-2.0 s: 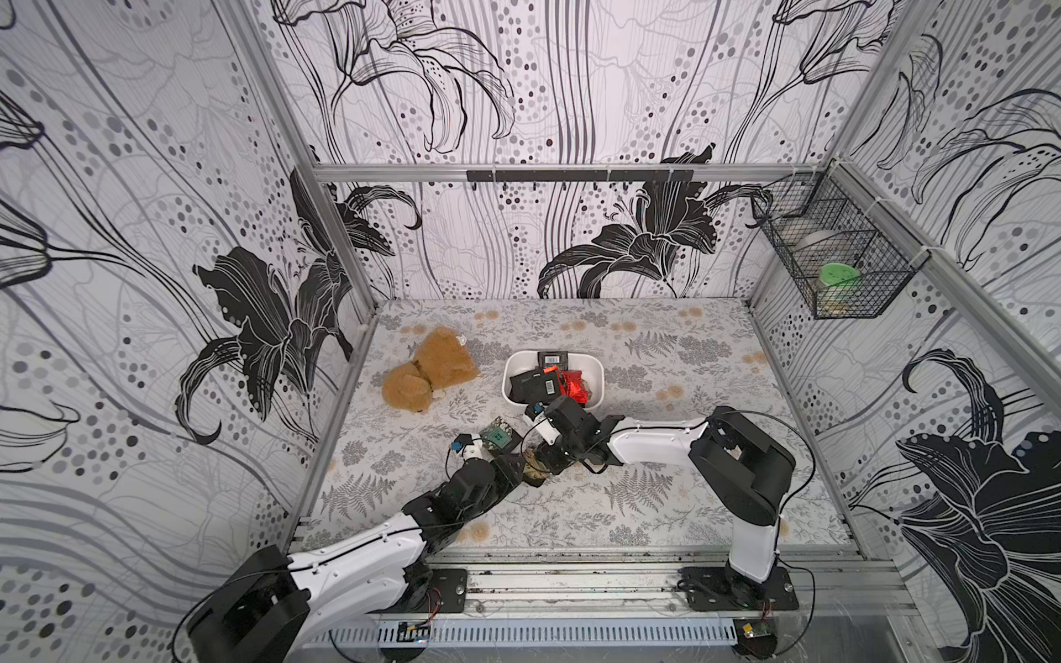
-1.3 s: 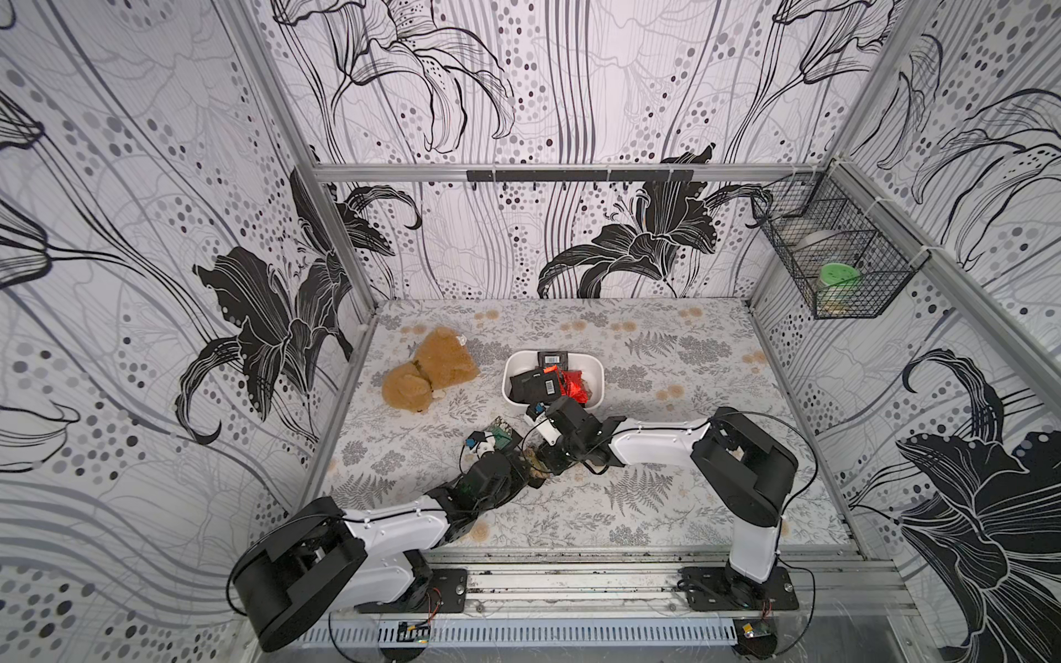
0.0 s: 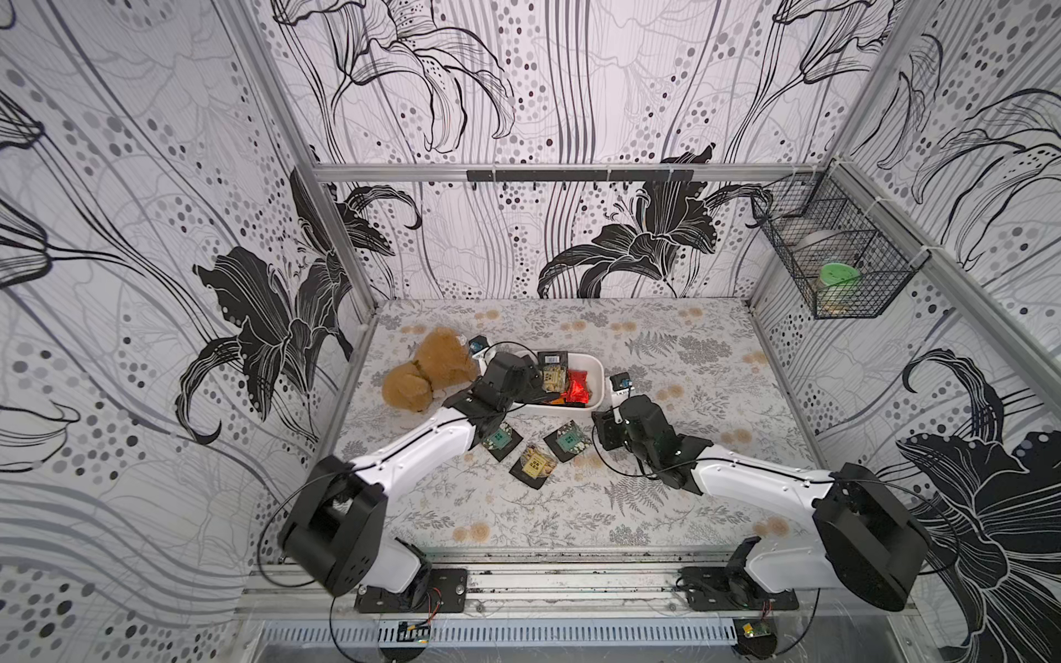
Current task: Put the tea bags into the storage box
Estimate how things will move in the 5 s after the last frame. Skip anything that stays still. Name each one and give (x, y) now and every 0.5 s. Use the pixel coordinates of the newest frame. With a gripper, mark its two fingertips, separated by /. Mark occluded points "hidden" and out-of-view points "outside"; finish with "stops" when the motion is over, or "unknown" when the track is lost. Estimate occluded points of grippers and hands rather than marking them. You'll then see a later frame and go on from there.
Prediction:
black tea bag with yellow label: (534, 466) (534, 466) (532, 462) (531, 459) (533, 459) (532, 456) (542, 400) hidden (547, 378) stops
robot's left gripper: (497, 383)/(532, 365) (502, 457)/(523, 446) (502, 481)/(519, 469) (513, 472)/(528, 461) (524, 467)/(534, 459) (528, 468)/(528, 467) (533, 405)/(534, 405) (552, 361)/(552, 361) (497, 372)/(526, 355) (516, 440)/(538, 429) (525, 457)/(544, 444)
robot's right gripper: (592, 415)/(610, 410) (539, 444)/(548, 437) (542, 457)/(547, 453) (539, 452)/(543, 449) (539, 452)/(542, 450) (547, 455)/(552, 451) (596, 416)/(611, 411) (601, 416)/(616, 413) (585, 417)/(597, 413) (581, 426)/(589, 423) (562, 435)/(568, 432)

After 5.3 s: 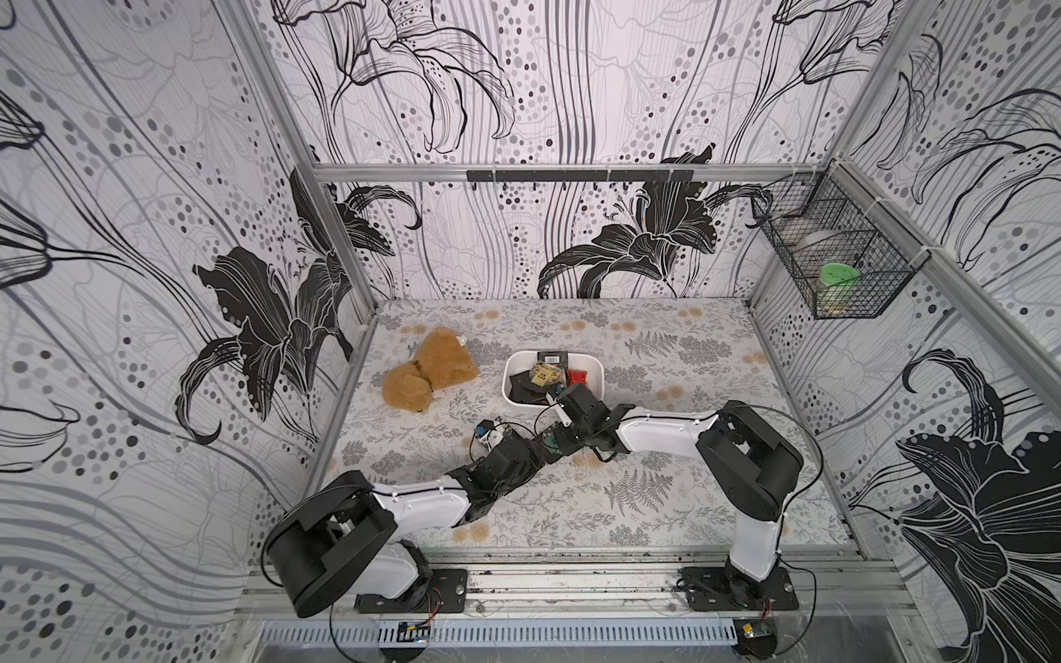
black tea bag with green label: (562, 441) (561, 441) (560, 441) (560, 441) (560, 445) (558, 449) (555, 452) (549, 459) (552, 470) (550, 472) (544, 464)
robot's left gripper: (523, 463)/(542, 449) (537, 454)/(552, 439) (543, 450)/(552, 440) (547, 448)/(547, 447) (542, 454)/(542, 453) (527, 457)/(529, 455) (501, 457)/(505, 453) (491, 458)/(495, 453) stops
robot's right gripper: (558, 435)/(564, 432) (557, 436)/(562, 433) (555, 437)/(560, 435) (554, 438)/(558, 436) (562, 442)/(568, 439) (554, 445)/(574, 433) (547, 443)/(563, 432) (539, 454)/(565, 435) (536, 477)/(566, 453) (540, 480)/(572, 458) (542, 472)/(562, 460)

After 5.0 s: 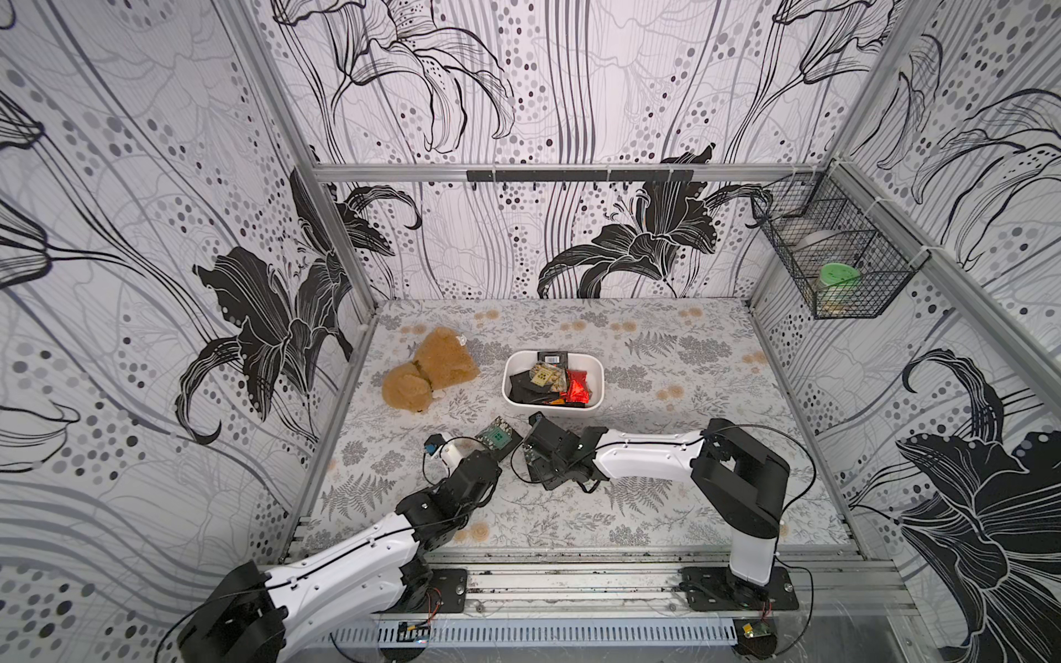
black tea bag with green label: (544, 464) (537, 462) (542, 426) (540, 383) (532, 374) stops
robot's left gripper: (488, 458)/(492, 454) (486, 459)/(490, 455) (484, 461)/(490, 456) (473, 457)/(485, 447) (465, 448)/(482, 434) (463, 445)/(479, 429) (466, 442)/(484, 428) (473, 437)/(489, 426) (480, 435)/(494, 426) (499, 440)/(504, 436) (492, 438)/(492, 438)
robot's right gripper: (542, 472)/(562, 460) (549, 465)/(549, 464) (548, 442)/(549, 442) (569, 364)/(573, 363) (568, 384)/(584, 379) (513, 439)/(519, 434) (502, 435)/(505, 432) (512, 430)/(513, 429) (515, 430)/(515, 430) (513, 429)/(513, 429) (527, 437)/(530, 435)

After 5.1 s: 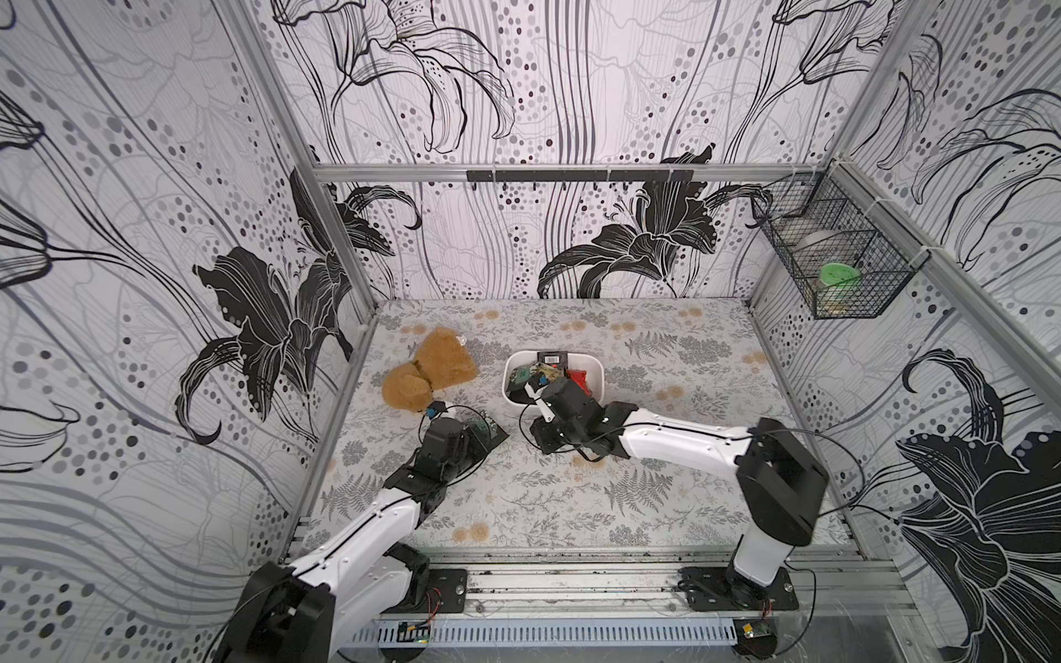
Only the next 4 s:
black tea bag with green label: (486, 434) (534, 379) (548, 373) stops
robot's left gripper: (488, 436)/(489, 435) (532, 378)/(533, 378) (547, 373)/(555, 370) (505, 359)/(543, 349) (437, 389)/(480, 378) (392, 409)/(434, 392) (397, 402)/(439, 393) (406, 387)/(445, 380) (407, 386)/(446, 381)
robot's right gripper: (532, 430)/(538, 427) (618, 413)/(635, 411) (632, 418)/(652, 418) (630, 418)/(664, 416) (637, 395)/(681, 391) (685, 377)/(728, 378) (687, 390)/(726, 390) stops

